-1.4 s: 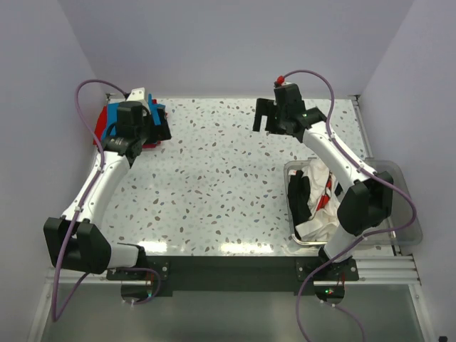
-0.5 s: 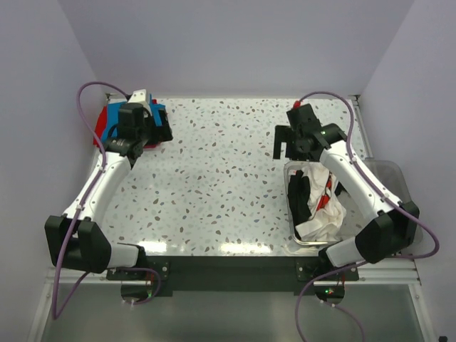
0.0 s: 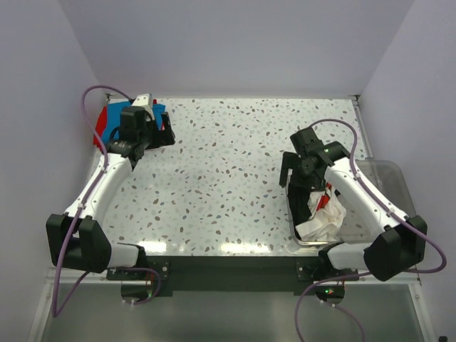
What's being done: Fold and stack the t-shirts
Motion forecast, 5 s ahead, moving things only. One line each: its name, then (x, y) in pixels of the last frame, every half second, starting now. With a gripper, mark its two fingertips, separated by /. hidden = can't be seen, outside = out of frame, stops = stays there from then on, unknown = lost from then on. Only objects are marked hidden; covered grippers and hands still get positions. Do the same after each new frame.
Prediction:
black t-shirt: (302, 196) (312, 188) (321, 179) (315, 154) (294, 119) (263, 105) (229, 133) (230, 152) (229, 151) (227, 149) (213, 137)
white t-shirt with red print: (322, 203) (330, 204) (337, 205) stops
robot's left gripper: (150, 139)/(174, 135) (150, 139)/(174, 135) (152, 137)/(175, 134) (153, 137)/(177, 134) (155, 135)/(178, 132) (157, 134)/(180, 132) (155, 136)/(179, 133) (172, 155)/(195, 156) (186, 169)/(205, 170) (200, 165)/(200, 165) (182, 110)/(182, 110)
robot's right gripper: (283, 186)/(308, 190) (295, 195)/(296, 195) (319, 158)/(319, 158) (368, 99)/(368, 99) (318, 23)/(318, 23) outside (232, 39)/(232, 39) (243, 131)/(266, 130) (243, 148)/(263, 148) (250, 151)/(250, 151) (252, 134)/(252, 134)

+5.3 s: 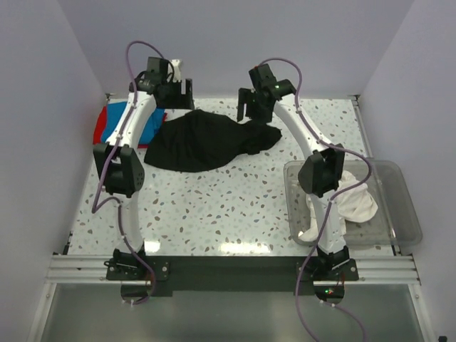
black t-shirt: (204, 140) (206, 140) (207, 140) (207, 140) (209, 140) (227, 140) (234, 145) (239, 148) stops
robot's left gripper: (176, 107)/(195, 107) (164, 157)/(184, 157) (163, 163)/(183, 163) (171, 161)/(187, 161) (179, 162)/(179, 162) (160, 116)/(160, 116) (155, 113)/(168, 111) (184, 155)/(197, 154) (183, 157)/(196, 156) (184, 160)/(193, 159) (185, 162)/(193, 162)
robot's right gripper: (239, 120)/(256, 122) (252, 149)/(271, 151) (258, 146)/(272, 148) (254, 147)/(262, 150) (264, 145)/(264, 145) (289, 121)/(290, 121) (286, 122)/(288, 122) (287, 136)/(289, 136) stops

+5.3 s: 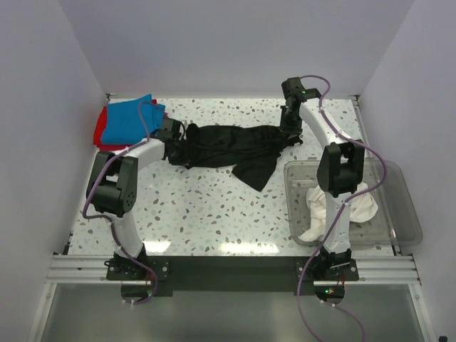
black t-shirt: (239, 148) (223, 151) (190, 158) (190, 158) (190, 158) (190, 158) (192, 157) (203, 148) (215, 139) (234, 123) (252, 106)
robot's left gripper: (188, 164)/(189, 164) (147, 136)/(147, 136) (112, 155)/(112, 155) (116, 155)/(116, 155) (117, 155)/(117, 155) (118, 155)/(118, 155) (118, 155)/(118, 155) (121, 153)/(121, 153) (123, 103)/(123, 103) (118, 66)/(118, 66) (109, 41)/(109, 41)
robot's right gripper: (285, 137)/(287, 138) (281, 134)/(282, 135) (261, 162)/(271, 160) (242, 182)/(252, 181) (235, 187)/(242, 186) (239, 186)/(242, 186) (245, 186)/(245, 186) (251, 168)/(251, 168) (285, 86)/(285, 86) (316, 51)/(316, 51) (409, 18)/(409, 18)

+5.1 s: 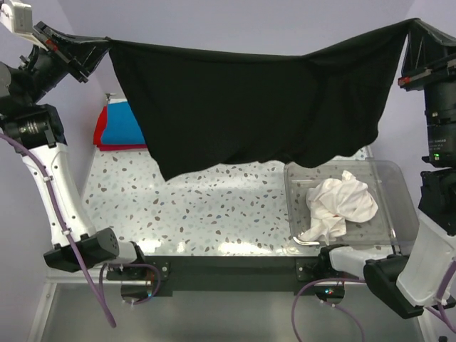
black t-shirt: (255, 104) (228, 112) (231, 93) (245, 96) (234, 138) (208, 164) (197, 171) (197, 171) (197, 171) (200, 167) (207, 160)
robot's left gripper: (109, 40)/(109, 40) (127, 51)/(127, 51) (125, 45)/(125, 45) (105, 39)/(105, 39) (111, 46)/(111, 46) (137, 90)/(148, 80) (139, 98)/(157, 92) (148, 155)/(165, 147) (155, 170)/(172, 162) (161, 163)/(176, 156) (142, 163)/(162, 153)
robot's right gripper: (413, 15)/(413, 15) (311, 31)/(311, 31) (325, 26)/(325, 26) (370, 25)/(370, 25) (348, 21)/(348, 21) (262, 92)/(276, 97) (256, 93)/(274, 96) (230, 147)/(245, 148) (235, 160)/(249, 160) (243, 150)/(257, 152) (243, 142)/(258, 143)

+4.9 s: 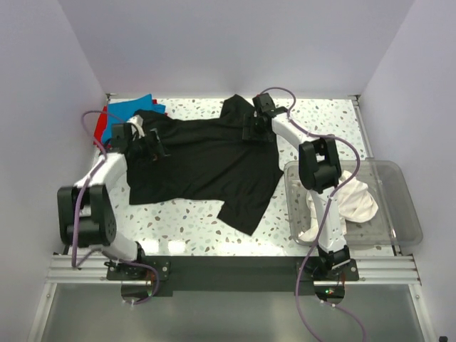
robot's left gripper: (149, 161)/(168, 153) (122, 199)/(138, 182) (128, 208)/(137, 196) (131, 206)/(135, 202) (132, 201)/(132, 201) (133, 195)/(133, 195) (134, 195)/(134, 195) (134, 195)/(134, 195) (133, 195)/(133, 195) (128, 195)/(128, 195) (128, 193)/(128, 193)
robot's right gripper: (244, 141)/(259, 142) (242, 140)/(257, 141) (245, 155)/(261, 156) (247, 161)/(263, 161) (243, 197)/(259, 193) (248, 222)/(261, 217) (243, 232)/(253, 228) (249, 233)/(249, 232) (263, 230)/(263, 230) (268, 224)/(268, 224) (269, 220)/(269, 220)

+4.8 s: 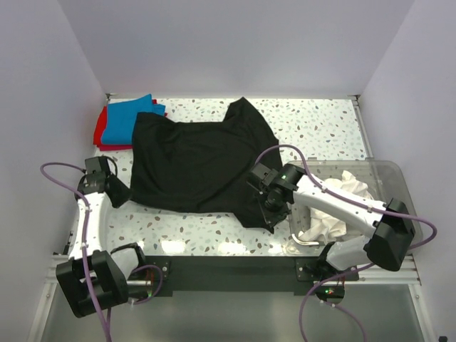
black t-shirt: (206, 167) (205, 164) (206, 158) (206, 153) stops
robot's left gripper: (129, 197)/(129, 197) (138, 185)/(138, 185) (139, 172)/(139, 172) (140, 165)/(140, 165) (140, 164)/(140, 164) (138, 162)/(138, 162) (133, 168)/(144, 160) (135, 170)/(141, 165) (136, 171)/(141, 167) (140, 171)/(140, 171) (135, 164)/(135, 164)
robot's right gripper: (271, 225)/(271, 225) (262, 191)/(262, 191) (259, 163)/(259, 163) (256, 147)/(256, 147) (259, 141)/(259, 141) stops

